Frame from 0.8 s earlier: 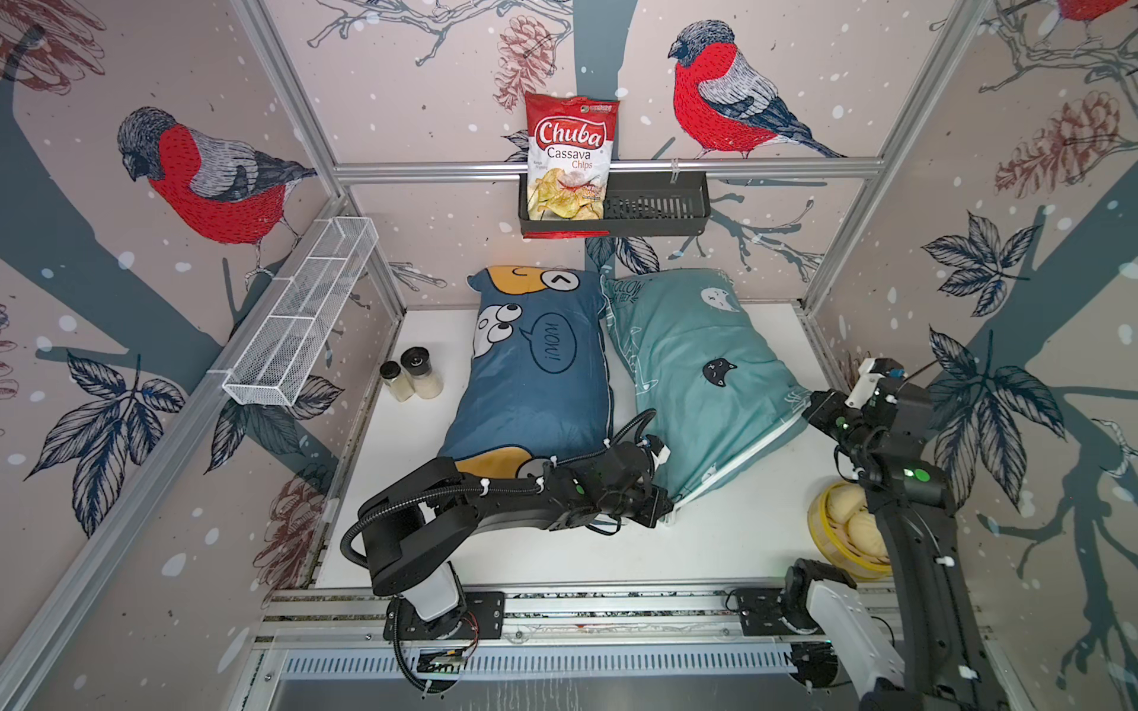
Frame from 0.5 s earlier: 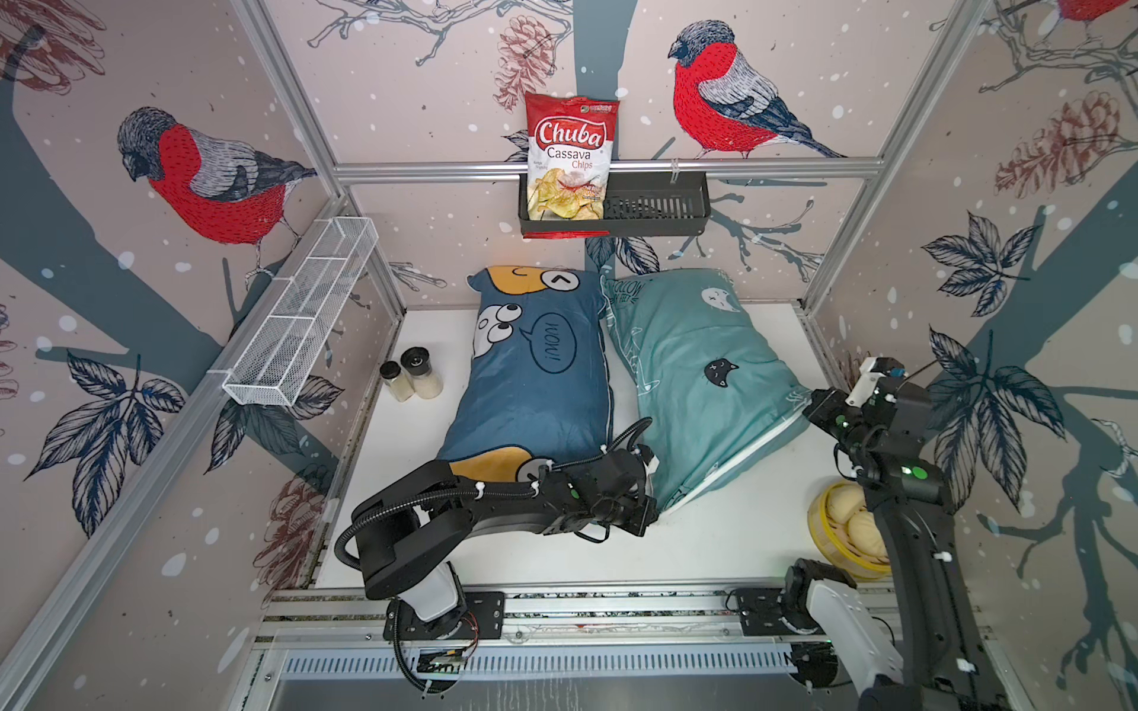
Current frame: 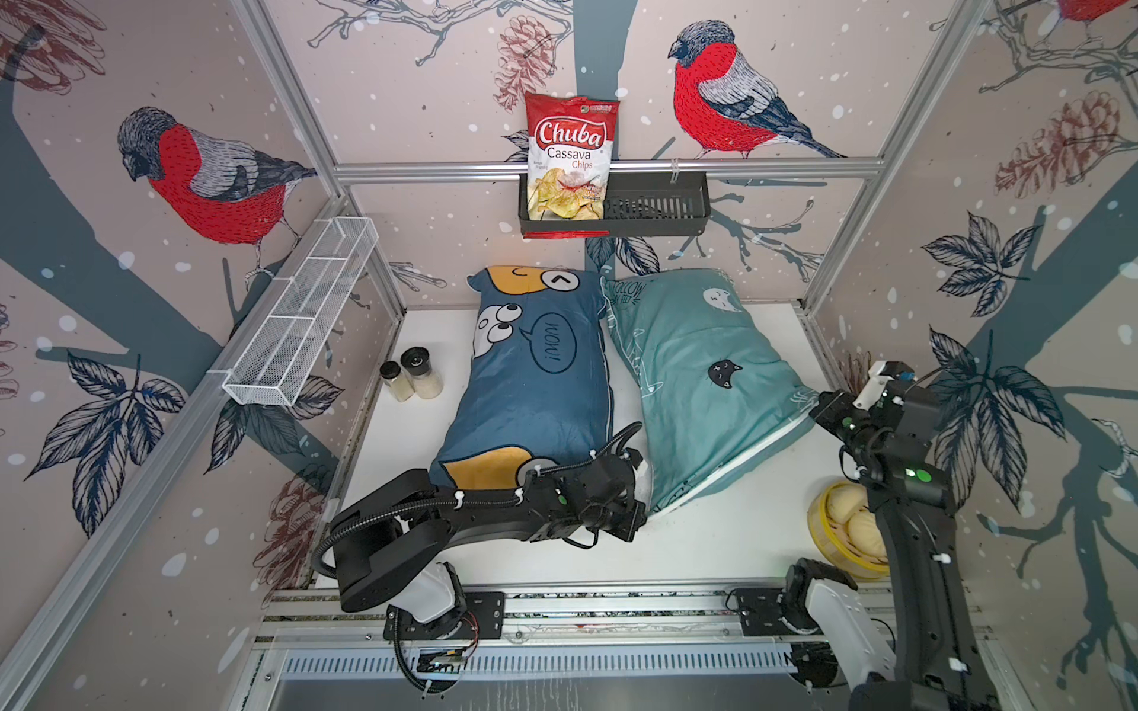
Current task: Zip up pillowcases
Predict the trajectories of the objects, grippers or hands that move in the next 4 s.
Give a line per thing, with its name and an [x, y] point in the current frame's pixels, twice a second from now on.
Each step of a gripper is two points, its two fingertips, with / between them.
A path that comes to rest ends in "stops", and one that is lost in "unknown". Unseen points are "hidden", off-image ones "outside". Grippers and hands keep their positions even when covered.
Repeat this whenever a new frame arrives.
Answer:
teal cat-print pillow: [701, 382] [715, 398] [703, 395] [674, 387] stops
robot's left gripper: [645, 521]/[645, 521] [602, 462]/[643, 476] [497, 385]/[544, 382] [459, 384]/[502, 373] [441, 362]/[487, 349] [423, 393]/[466, 382] [429, 399]/[473, 389] stops
robot's right gripper: [823, 394]/[824, 395] [789, 383]/[831, 408] [749, 373]/[784, 392] [687, 374]/[720, 386] [767, 353]/[806, 374] [768, 403]/[809, 422] [765, 399]/[810, 415] [773, 393]/[817, 410] [772, 392]/[816, 409]

